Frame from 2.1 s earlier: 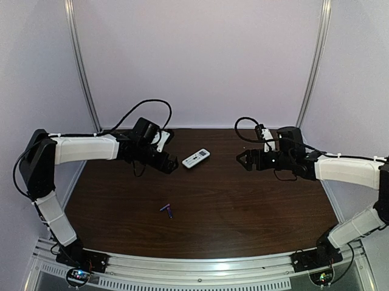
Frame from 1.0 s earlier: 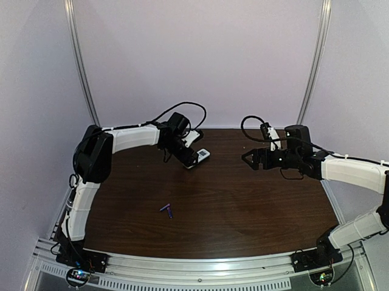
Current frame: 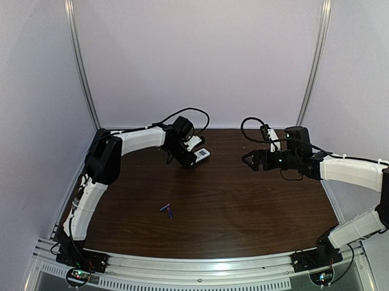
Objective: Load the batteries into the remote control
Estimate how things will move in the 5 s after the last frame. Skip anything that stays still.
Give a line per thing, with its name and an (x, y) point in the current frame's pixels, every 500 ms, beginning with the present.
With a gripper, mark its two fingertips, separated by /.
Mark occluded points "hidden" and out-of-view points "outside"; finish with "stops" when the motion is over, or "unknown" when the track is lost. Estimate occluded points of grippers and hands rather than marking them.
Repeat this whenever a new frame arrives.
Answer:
white remote control: (196, 158) (201, 153) (196, 163) (199, 196) (202, 220) (204, 222) (204, 223) (205, 222) (211, 184) (206, 172) (205, 176)
robot's left gripper: (188, 160)/(194, 167) (193, 153)/(200, 158) (188, 167)/(192, 169) (190, 211)/(191, 211) (191, 226)/(189, 225) (193, 229)/(191, 229) (194, 230)/(192, 230) (195, 230)/(192, 229) (181, 168)/(186, 167) (159, 136)/(174, 142) (170, 157)/(185, 169)
robot's right gripper: (243, 158)/(259, 156) (246, 154)/(262, 149) (245, 155)/(259, 141) (226, 191)/(233, 166) (228, 215)/(226, 185) (222, 229)/(220, 203) (216, 230)/(215, 219) (217, 228)/(216, 219) (219, 196)/(221, 189) (208, 179)/(211, 177) (204, 185)/(207, 185)

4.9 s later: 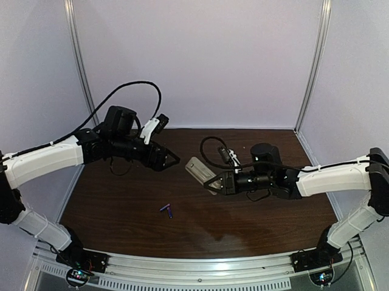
robot's left gripper: (165, 152)/(180, 162) (174, 157)/(189, 169) (175, 152)/(190, 163) (175, 153)/(190, 164) (178, 155)/(192, 167) (184, 154)/(195, 164) (188, 156)/(193, 160) (186, 160)/(191, 163) (187, 162)/(192, 166) (189, 163)/(194, 166) (190, 165)/(194, 169)

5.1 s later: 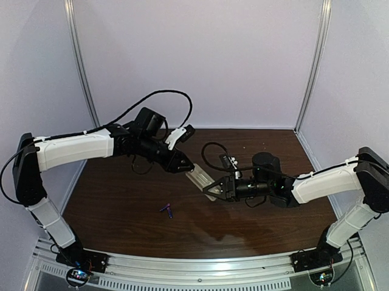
white remote control: (204, 182) (210, 176) (216, 171) (202, 179) (201, 178) (200, 160) (194, 136) (190, 126) (189, 125) (190, 126) (191, 128)
grey battery cover: (198, 176) (190, 192) (184, 208) stops
robot's left gripper: (190, 165)/(194, 169) (193, 164)/(197, 169) (184, 159)/(192, 166) (193, 168)/(194, 171) (192, 173)/(191, 174) (190, 155)/(189, 155) (182, 133)/(181, 133) (175, 123)/(174, 123) (175, 126)/(174, 125) (177, 128)/(175, 127) (179, 131)/(177, 130)
robot's right gripper: (203, 190)/(205, 192) (210, 181)/(212, 182) (216, 179)/(219, 180) (204, 190)/(205, 189) (204, 192)/(205, 190) (215, 159)/(219, 155) (217, 138)/(218, 138) (204, 127)/(205, 129) (202, 116)/(203, 118) (199, 117)/(200, 119) (198, 119)/(199, 120)

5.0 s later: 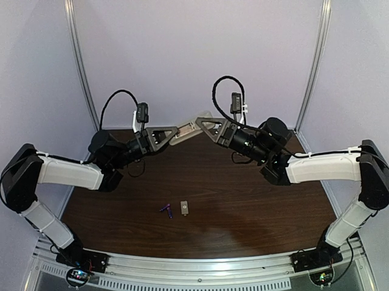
white remote control: (191, 128) (207, 135) (219, 157) (221, 168) (221, 174) (221, 179) (220, 184) (220, 185) (220, 188) (219, 190) (215, 191)
purple battery: (165, 207) (165, 207) (165, 207) (165, 207) (165, 207) (165, 207) (165, 207) (165, 207) (164, 206) (170, 200) (184, 186)
robot's left gripper: (179, 131)/(177, 130) (165, 136)/(169, 136) (154, 180)/(163, 183) (154, 198)/(159, 201) (157, 206)/(160, 208) (158, 206)/(161, 210) (159, 206)/(163, 211) (161, 207)/(164, 210) (161, 207)/(162, 208) (162, 203)/(163, 204) (180, 184)/(181, 185)
robot's right gripper: (198, 119)/(199, 120) (214, 126)/(215, 127) (224, 150)/(226, 151) (224, 159)/(226, 160) (225, 165)/(226, 165) (224, 171)/(226, 173) (224, 175)/(225, 177) (224, 175)/(225, 177) (224, 178)/(225, 181) (224, 179)/(225, 181) (220, 179)/(222, 181)

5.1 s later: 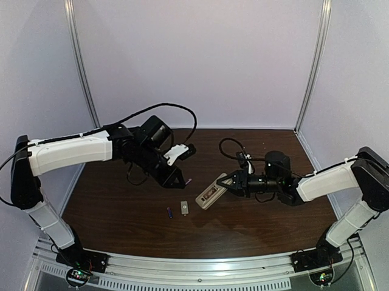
white remote control: (214, 192) (205, 195) (202, 195) (201, 196) (201, 197) (202, 199) (202, 202) (201, 205) (197, 206) stops
purple battery: (187, 182) (190, 194) (193, 197) (194, 197) (194, 199) (193, 202) (193, 205) (192, 210) (188, 212) stops
robot's left gripper: (183, 186)/(184, 187) (186, 197)/(187, 198) (188, 199)/(189, 200) (188, 200)/(189, 201) (186, 198)/(191, 202) (185, 186)/(195, 195) (175, 171)/(182, 188) (175, 182)/(174, 209) (182, 187)/(181, 213) (185, 192)/(182, 218) (186, 195)/(184, 220)
robot's right gripper: (217, 182)/(219, 184) (209, 185)/(210, 188) (204, 185)/(206, 187) (203, 187)/(205, 189) (203, 187)/(205, 189) (203, 186)/(204, 189) (206, 192)/(207, 195) (204, 194)/(205, 197) (200, 195)/(201, 198) (198, 195)/(199, 198) (197, 195)/(198, 198)

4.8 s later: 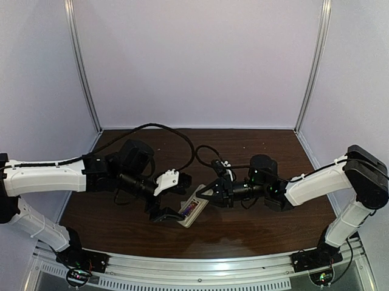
purple battery: (187, 211) (188, 212) (189, 211) (188, 211) (187, 212) (186, 209) (187, 207) (187, 207) (189, 206) (191, 205) (193, 204)
robot's left gripper: (185, 194)/(183, 219) (186, 195)/(185, 218) (186, 197)/(186, 217) (186, 196)/(186, 220) (186, 196)/(185, 222) (185, 197)/(184, 223) (183, 192)/(182, 214) (184, 193)/(183, 213) (185, 196)/(184, 213) (186, 201)/(187, 214) (188, 206)/(189, 212)

